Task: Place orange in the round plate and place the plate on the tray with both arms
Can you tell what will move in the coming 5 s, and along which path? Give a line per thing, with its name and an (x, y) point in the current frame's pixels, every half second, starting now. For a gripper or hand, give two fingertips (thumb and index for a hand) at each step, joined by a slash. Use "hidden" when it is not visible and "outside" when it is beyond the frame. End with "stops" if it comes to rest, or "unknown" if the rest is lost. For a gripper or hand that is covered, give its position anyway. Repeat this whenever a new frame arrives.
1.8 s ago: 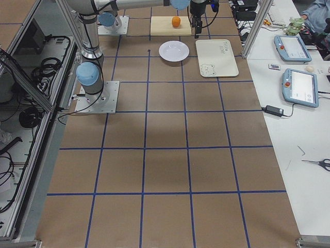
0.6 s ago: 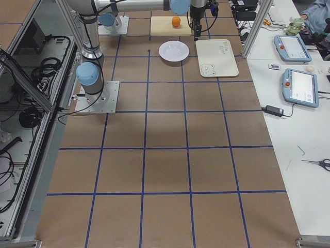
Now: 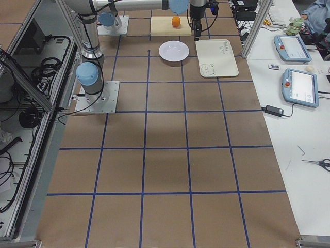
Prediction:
orange: (176, 22) (176, 22) (176, 22) (176, 22) (176, 22) (176, 22) (176, 22) (181, 23) (186, 25) (183, 34) (179, 44)
left gripper: outside outside outside outside outside outside (176, 25)/(176, 20) (181, 27)/(181, 21) (187, 28)/(186, 22) (184, 36)/(184, 30) (181, 43)/(180, 38)

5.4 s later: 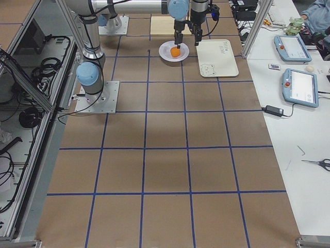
orange: (175, 52) (176, 51) (177, 51) (178, 50) hidden hidden hidden hidden hidden (186, 40) hidden
white round plate: (174, 51) (174, 51) (174, 51) (174, 51) (174, 51) (174, 51) (174, 51) (175, 50) (178, 47) (185, 45) (201, 49)
right gripper: (196, 46)/(196, 41) (193, 50)/(192, 45) (189, 54)/(188, 49) (184, 58)/(184, 53) (177, 62)/(177, 57) (171, 65)/(171, 60) (170, 64)/(171, 60) (171, 62)/(171, 59) (173, 58)/(174, 55) (179, 56)/(179, 53) (196, 59)/(197, 57)

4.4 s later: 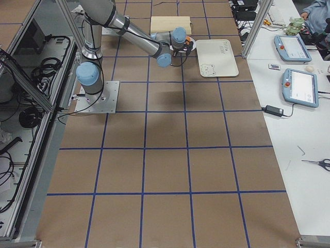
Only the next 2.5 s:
orange: (186, 40) hidden hidden hidden (218, 52) (218, 51)
white round plate: (181, 44) (197, 48) (213, 53) stops
right gripper: (175, 55)/(175, 53) (192, 59)/(193, 56) (209, 62)/(210, 59) (209, 64)/(210, 59) (209, 61)/(209, 56) (207, 51)/(208, 47)
person's hand: (305, 18)/(301, 18) (307, 15)/(302, 15) (308, 12)/(304, 13) outside outside outside

